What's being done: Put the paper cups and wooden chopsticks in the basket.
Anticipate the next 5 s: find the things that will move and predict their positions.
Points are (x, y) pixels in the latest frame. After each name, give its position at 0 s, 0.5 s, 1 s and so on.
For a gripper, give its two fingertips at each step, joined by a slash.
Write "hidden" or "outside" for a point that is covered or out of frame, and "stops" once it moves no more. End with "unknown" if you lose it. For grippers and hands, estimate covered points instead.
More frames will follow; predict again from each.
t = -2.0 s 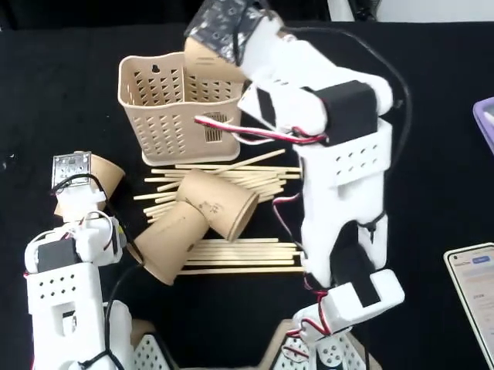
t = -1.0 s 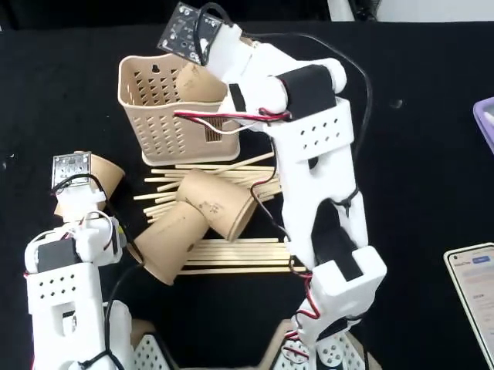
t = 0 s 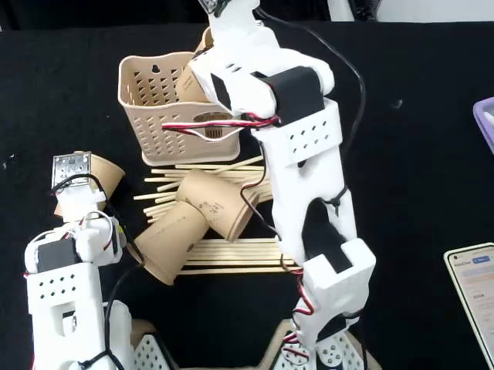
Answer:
brown paper cup: (207, 69) (205, 67) (205, 68) (200, 69) (206, 83) (209, 90) stops
brown paper cup: (217, 203) (217, 203) (217, 203) (217, 203) (217, 203) (217, 203) (217, 203) (217, 203) (217, 203) (211, 207) (219, 221)
brown paper cup: (168, 242) (168, 242) (168, 242) (168, 242) (168, 242) (168, 242) (168, 242) (168, 242) (168, 242) (161, 247) (169, 267)
right gripper: (210, 59)/(241, 49) (216, 59)/(247, 51) (219, 57)/(249, 49) (197, 63)/(227, 52) (197, 67)/(227, 56) (224, 69)/(253, 59) (251, 136)/(278, 123) (252, 207)/(283, 184) (239, 226)/(266, 190) (228, 226)/(245, 200) (238, 231)/(248, 218)

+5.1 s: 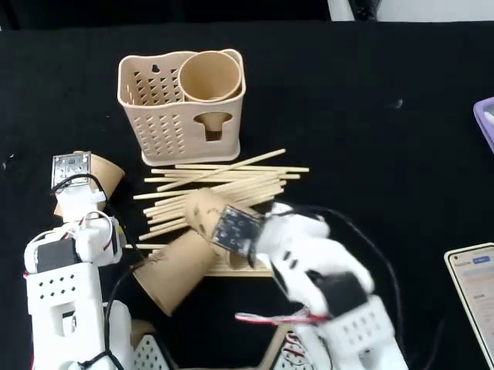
brown paper cup: (222, 225) (230, 172) (233, 122) (221, 89) (211, 64) (209, 66) (206, 70) (208, 78) (210, 84) stops
brown paper cup: (174, 272) (183, 282) (196, 294) (225, 310) (246, 321) (238, 318) stops
right gripper: (242, 233)/(252, 220) (263, 183)/(272, 169) (275, 133)/(285, 120) (254, 86)/(265, 78) (237, 49)/(249, 45) (235, 53)/(247, 49) (234, 60)/(250, 55) (248, 80)/(270, 72) (256, 126)/(282, 111) (245, 246)/(262, 221) (244, 263)/(260, 236)

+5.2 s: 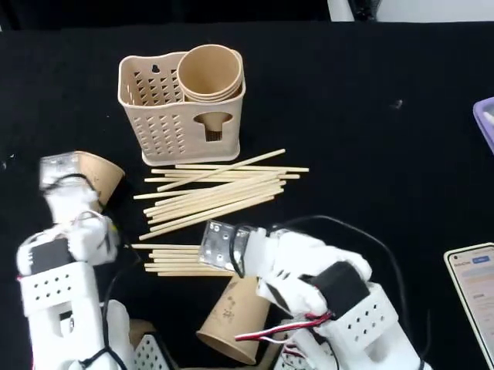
brown paper cup: (237, 318) (237, 318) (237, 321) (236, 327) (233, 329) (232, 330) (233, 333) (233, 333) (228, 330) stops
left gripper: (97, 222)/(107, 222) (70, 206)/(80, 204) (80, 212)/(89, 210) (83, 216)/(93, 214) stops
right gripper: (243, 270)/(259, 243) (229, 289)/(239, 261) (225, 320)/(223, 292) (231, 335)/(221, 307) (226, 329)/(219, 301) (220, 316)/(220, 288) (220, 304)/(225, 276) (222, 312)/(224, 282) (244, 275)/(253, 247) (255, 271)/(262, 237) (245, 322)/(238, 268)

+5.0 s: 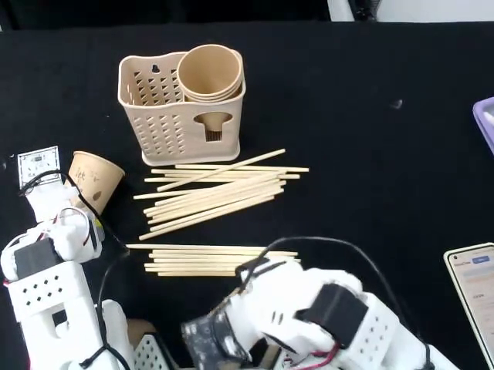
brown paper cup: (225, 328) (226, 329) (226, 330) (224, 329) (215, 321) (207, 279) (179, 284) (194, 309) (200, 313) stops
bundle of wooden chopsticks: (222, 261) (222, 261) (222, 261) (222, 261) (222, 261) (222, 248) (222, 240) stops
left gripper: (85, 218)/(94, 217) (84, 218)/(94, 217) (62, 220)/(71, 218) (45, 221)/(53, 218) (42, 220)/(51, 217) (42, 220)/(51, 217) (42, 220)/(51, 217) (81, 223)/(90, 222) (131, 246)/(138, 251) (174, 271)/(177, 283) (186, 285)/(181, 306)
right gripper: (245, 322)/(238, 268) (232, 328)/(219, 271) (220, 334)/(212, 284) (214, 335)/(208, 287) (207, 328)/(201, 287) (210, 288)/(211, 253) (234, 254)/(247, 220) (240, 254)/(255, 216) (268, 252)/(289, 216) (308, 246)/(334, 217) (353, 224)/(370, 220)

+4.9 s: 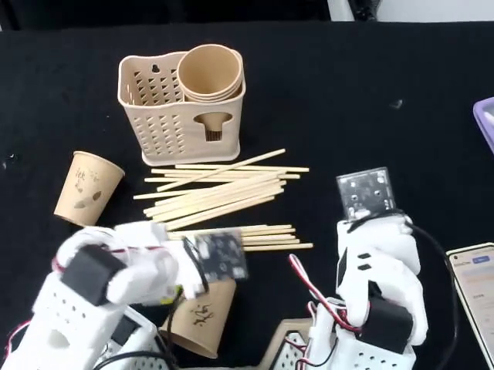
brown paper cup: (200, 312) (200, 312) (201, 312) (204, 309) (208, 307) (211, 308) (198, 249) (175, 149) (193, 62) (207, 66) (208, 72)
left gripper: (182, 281)/(179, 299) (199, 301)/(187, 333) (198, 306)/(187, 338) (201, 307)/(192, 336) (205, 307)/(197, 333) (212, 295)/(208, 309) (185, 232)/(187, 243) (135, 140)/(144, 151) (153, 45)/(164, 49) (174, 55)/(188, 57) (174, 54)/(203, 53)
right gripper: (354, 227)/(372, 222) (350, 212)/(363, 210) (351, 211)/(363, 209) (351, 210)/(364, 209) (351, 210)/(364, 209) (343, 212)/(355, 210) (339, 205)/(351, 204) (342, 193)/(354, 193) stops

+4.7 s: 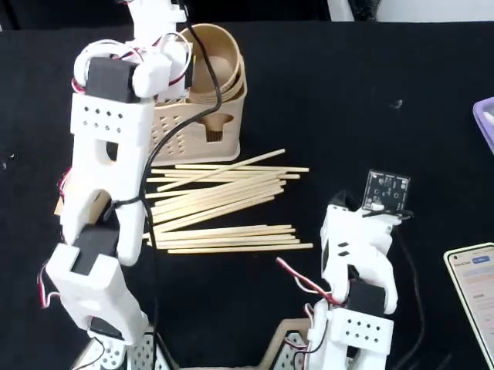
brown paper cup: (207, 68) (209, 75) stops
brown paper cup: (88, 189) (88, 189) (88, 189) (88, 189) (88, 189) (88, 189) (87, 191) (83, 184) (68, 124) (144, 57) (204, 43)
left gripper: (176, 57)/(190, 59) (172, 52)/(212, 49) (105, 40)/(153, 35) (55, 128)/(94, 111) (54, 165)/(85, 145) (64, 173)/(92, 154) (70, 173)/(91, 162) (60, 162)/(73, 158) (33, 110)/(46, 105) (100, 48)/(113, 45) (163, 33)/(176, 31)

